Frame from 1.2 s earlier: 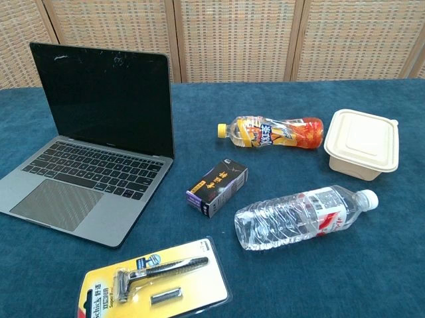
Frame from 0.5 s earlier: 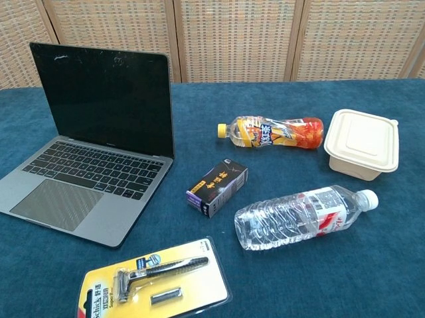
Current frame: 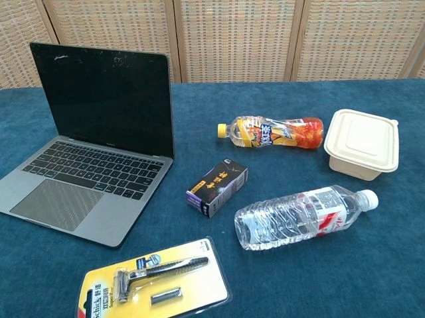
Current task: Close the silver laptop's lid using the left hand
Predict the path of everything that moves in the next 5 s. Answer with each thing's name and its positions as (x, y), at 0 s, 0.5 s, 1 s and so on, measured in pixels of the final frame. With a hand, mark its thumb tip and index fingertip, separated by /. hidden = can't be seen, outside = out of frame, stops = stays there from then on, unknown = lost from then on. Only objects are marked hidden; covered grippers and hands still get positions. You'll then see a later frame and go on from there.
silver laptop: (92, 144) (92, 144) (92, 144) (92, 144) (92, 144) (92, 144) (92, 144) (91, 145) (88, 147) (85, 150) (81, 158)
left robot hand: outside outside (0, 72)/(24, 30) (26, 63)/(56, 25) (58, 61)/(91, 31) (76, 56)/(106, 38) (83, 45)/(110, 42) (83, 44)/(106, 51) (75, 43)/(97, 56) (64, 43)/(88, 64) (47, 54)/(72, 81)

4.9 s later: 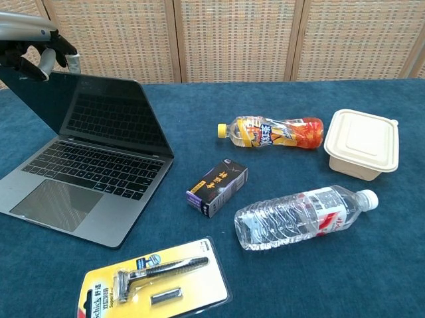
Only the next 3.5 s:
silver laptop: (82, 155) (79, 170) (79, 186) (78, 187) stops
left robot hand: (50, 50)/(76, 75) (33, 74)/(58, 105) (22, 113)/(44, 146) (29, 148)/(47, 178) (42, 172)/(56, 194) (28, 165)/(49, 154) (2, 146)/(37, 99) outside

